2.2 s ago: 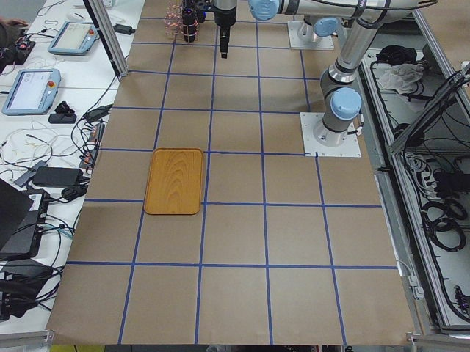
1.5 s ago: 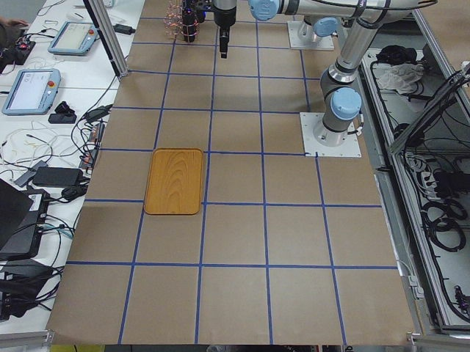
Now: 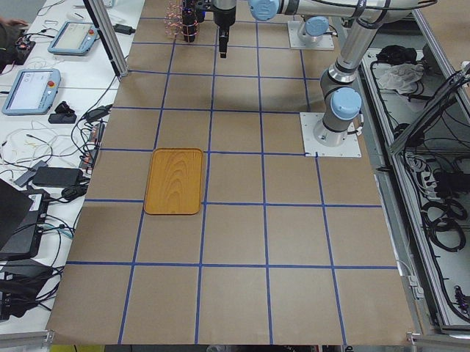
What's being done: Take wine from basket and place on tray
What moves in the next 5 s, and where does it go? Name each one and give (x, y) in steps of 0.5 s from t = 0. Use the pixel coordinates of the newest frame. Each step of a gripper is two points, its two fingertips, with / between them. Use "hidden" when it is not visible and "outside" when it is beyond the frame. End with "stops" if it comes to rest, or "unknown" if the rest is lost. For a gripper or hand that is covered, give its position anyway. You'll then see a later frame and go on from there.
dark wine bottle: (195, 15) (195, 15) (195, 15) (195, 15) hidden hidden hidden (238, 15) (240, 32) (242, 48) (244, 59)
robot's left gripper: (224, 58)/(225, 42) (224, 58)/(225, 42) (224, 58)/(225, 43) (223, 58)/(225, 43) (223, 59)/(225, 43) (223, 59)/(224, 44) (222, 59)/(223, 44) (220, 67)/(219, 51) (214, 78)/(214, 61) (211, 87)/(211, 69) (211, 88)/(211, 70)
robot's right gripper: outside outside outside outside outside outside outside outside (246, 24)/(247, 20) (245, 40)/(246, 35) (242, 43)/(243, 39)

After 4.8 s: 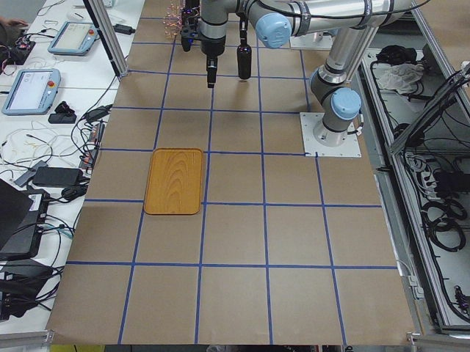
robot's left gripper: (211, 87)/(211, 70) (212, 88)/(212, 70) (213, 87)/(213, 70) (213, 86)/(213, 69) (213, 86)/(213, 69) (213, 84)/(213, 67) (215, 71)/(215, 55) (222, 55)/(222, 39) (238, 43)/(239, 29) (247, 44)/(249, 31) (247, 51)/(248, 38)
robot's right gripper: (243, 42)/(244, 38) (242, 44)/(243, 40) (244, 46)/(245, 42) (243, 46)/(244, 42) (242, 48)/(244, 39) (238, 33)/(241, 22) outside outside stops

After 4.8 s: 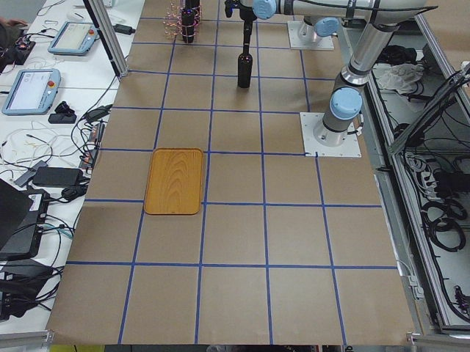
dark wine bottle: (245, 67) (245, 67) (245, 67) (245, 67) (244, 66) (235, 64) (212, 85) (191, 107) (179, 134) (172, 153) (170, 161)
robot's left gripper: (247, 49)/(248, 36) (247, 52)/(248, 40) (247, 53)/(248, 42) (245, 54)/(247, 44) (246, 52)/(246, 47) (236, 47)/(237, 43) (211, 58)/(213, 53) (190, 89)/(192, 83) (173, 123)/(175, 116) (168, 143)/(170, 135) (166, 149)/(168, 142)

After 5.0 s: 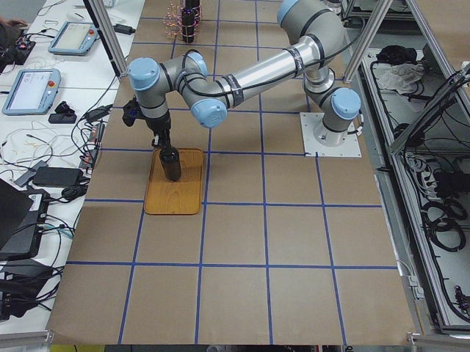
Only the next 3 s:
robot's left gripper: (166, 149)/(168, 142) (167, 150)/(169, 142) (171, 140)/(176, 121) (190, 99)/(193, 80) (209, 60)/(210, 44) (220, 50)/(221, 34) (224, 52)/(225, 36)

